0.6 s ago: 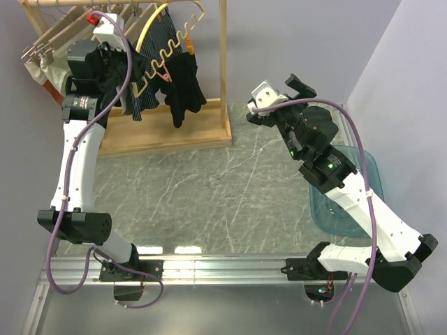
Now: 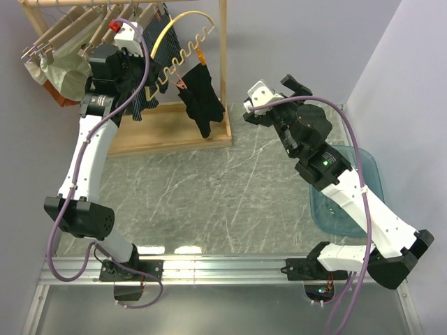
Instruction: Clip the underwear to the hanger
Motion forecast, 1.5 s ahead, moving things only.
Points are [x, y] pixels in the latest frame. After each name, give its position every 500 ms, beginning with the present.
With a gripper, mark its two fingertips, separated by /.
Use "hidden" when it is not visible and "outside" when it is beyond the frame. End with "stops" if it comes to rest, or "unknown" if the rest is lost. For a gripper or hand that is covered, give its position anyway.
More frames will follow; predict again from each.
yellow curved clip hanger: [179, 50] [171, 49] stops
black underwear: [201, 98] [187, 93] stops
robot's left gripper: [159, 65]/[161, 65] [148, 62]/[170, 65] [127, 63]/[158, 74] [156, 148]/[177, 154]
robot's right gripper: [263, 97]/[288, 75] [264, 97]/[288, 75] [268, 103]/[292, 83] [280, 144]/[304, 133]

